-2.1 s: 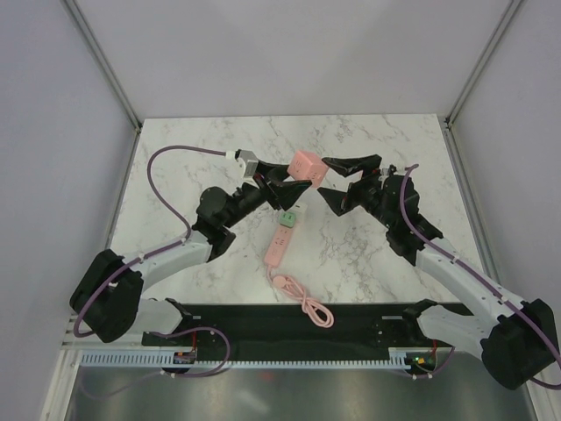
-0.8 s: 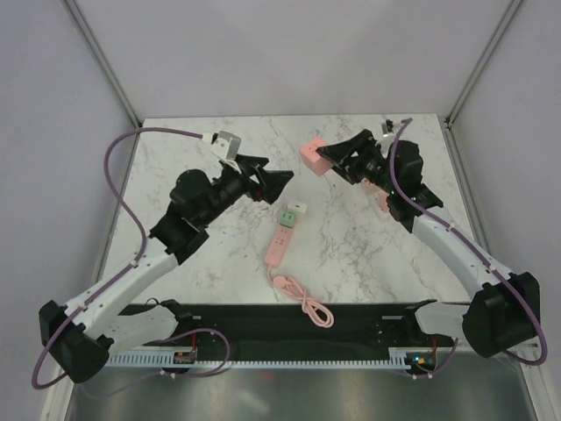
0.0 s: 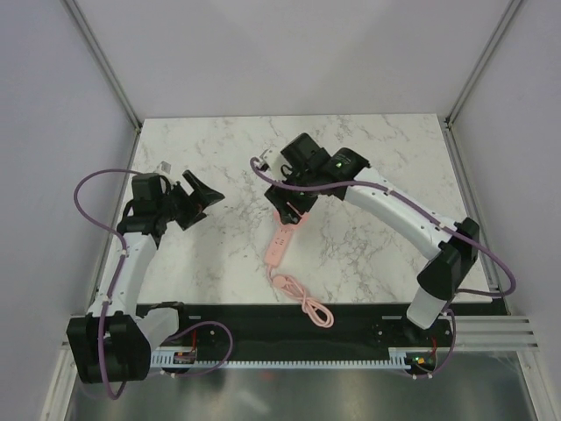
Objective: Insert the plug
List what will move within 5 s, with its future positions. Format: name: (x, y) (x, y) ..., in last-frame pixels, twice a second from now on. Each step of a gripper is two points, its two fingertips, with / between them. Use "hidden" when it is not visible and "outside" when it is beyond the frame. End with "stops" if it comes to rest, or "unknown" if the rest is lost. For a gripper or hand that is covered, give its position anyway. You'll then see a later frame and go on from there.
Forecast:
pink cube plug adapter: (290, 216) (287, 230) (290, 219) (297, 189) (284, 191) (280, 182) (281, 189) (278, 195) (279, 196) (283, 202) (288, 211)
robot's left gripper: (205, 213)/(222, 196) (194, 227)/(210, 206) (195, 229)/(208, 208) (219, 205)/(228, 200) (258, 197)/(269, 210) (266, 189)/(285, 201) (257, 187)/(280, 202) (268, 192)/(287, 212) (274, 196)/(287, 211) (278, 203)/(289, 217) (281, 215)/(291, 222)
robot's right gripper: (285, 218)/(297, 202) (281, 236)/(288, 217) (274, 238)/(279, 219) (289, 186)/(307, 182) (284, 186)/(294, 197) (281, 179)/(287, 192) (283, 186)/(288, 199) (281, 192)/(284, 204) (281, 194)/(284, 206) (289, 200)/(300, 204) (315, 210)/(335, 184)

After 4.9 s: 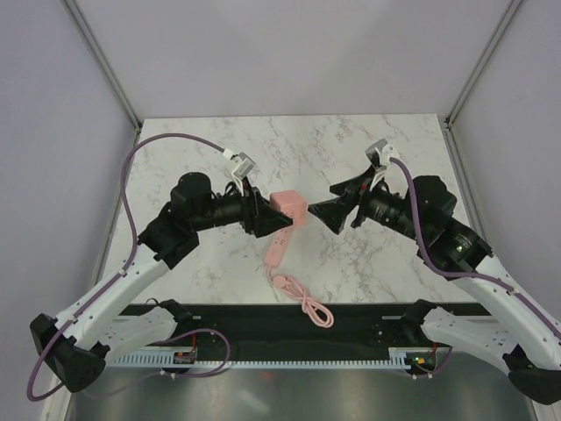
pink cube plug adapter: (288, 209) (288, 219) (288, 222) hidden hidden hidden (280, 231) (280, 232) (280, 235) stops
robot's left gripper: (282, 210)/(292, 220) (280, 223)/(288, 225) (282, 230)/(289, 230) (280, 232)/(287, 231) (233, 198)/(249, 186) (203, 204)/(226, 192) (198, 203)/(222, 192) stops
robot's right gripper: (310, 205)/(330, 187) (306, 234)/(319, 199) (287, 249)/(293, 211) (283, 240)/(287, 214) (283, 239)/(288, 216) (285, 230)/(293, 211) (276, 232)/(284, 216) (276, 233)/(284, 218) (278, 237)/(286, 221) stops

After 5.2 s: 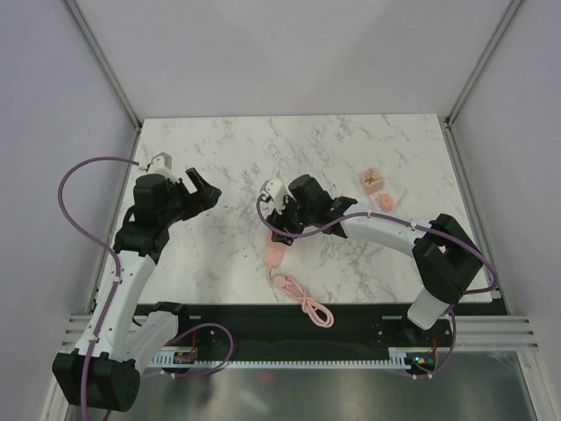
coiled pink cord: (302, 300) (302, 300) (297, 298) (287, 296) (283, 296) stops
robot's left gripper: (194, 202)/(218, 191) (194, 202)/(218, 191) (193, 202)/(218, 191) (192, 202)/(217, 191) (190, 202)/(216, 190) (190, 201)/(215, 190) (190, 202)/(216, 191) (191, 202)/(216, 191) (197, 203)/(222, 193) (235, 203)/(255, 207) (242, 201)/(259, 215)
robot's right gripper: (274, 239)/(283, 223) (273, 240)/(282, 224) (268, 241)/(279, 225) (262, 238)/(274, 224) (261, 238)/(274, 225) (266, 243)/(282, 230) (269, 244)/(287, 227) (277, 232)/(277, 232) (280, 227)/(286, 224) (323, 205)/(351, 199) (350, 188)/(378, 189)

